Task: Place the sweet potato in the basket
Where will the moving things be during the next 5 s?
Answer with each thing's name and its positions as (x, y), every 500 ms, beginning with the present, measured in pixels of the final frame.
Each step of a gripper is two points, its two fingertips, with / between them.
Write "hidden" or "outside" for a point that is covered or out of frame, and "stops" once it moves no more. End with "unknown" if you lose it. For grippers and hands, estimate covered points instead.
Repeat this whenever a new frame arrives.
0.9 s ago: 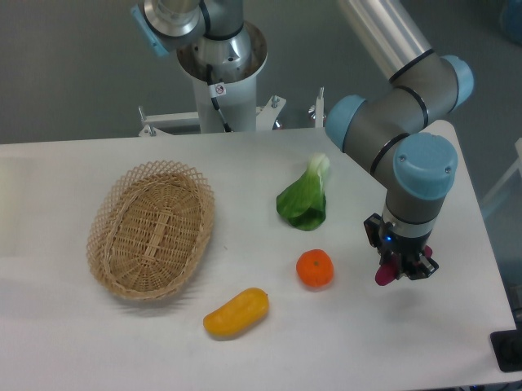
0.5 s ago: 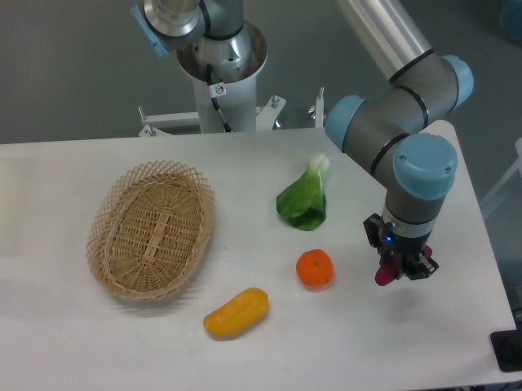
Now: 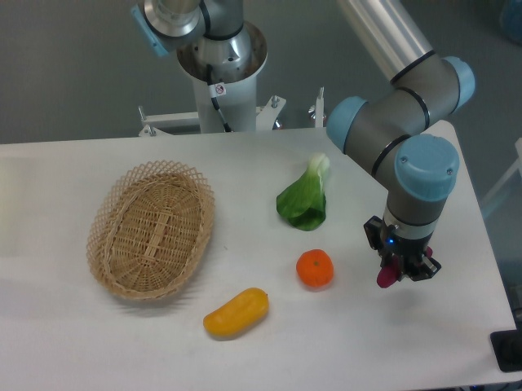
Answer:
purple sweet potato: (405, 267) (394, 270) (357, 286) (311, 296) (249, 280) (197, 259) (171, 231) (164, 222) stops
gripper: (402, 276)/(386, 264) (393, 278)/(377, 265) (355, 294)/(340, 282) (310, 306)/(296, 294) (245, 291)/(232, 277) (183, 269)/(174, 253) (159, 248)/(152, 233) (159, 221)/(152, 202) (161, 231)/(149, 195) (177, 247)/(160, 211) (236, 268)/(211, 234)

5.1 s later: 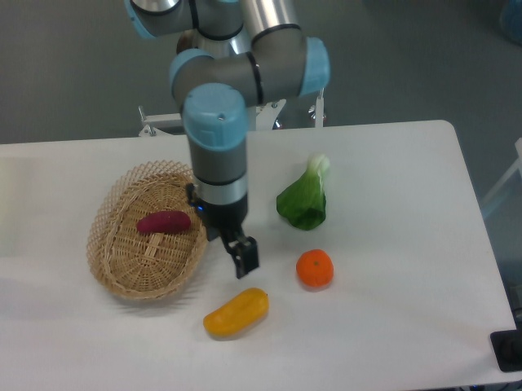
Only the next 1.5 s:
gripper: (241, 274)/(214, 240) (291, 284)/(262, 247) (342, 275)/(309, 241) (371, 267)/(338, 233)

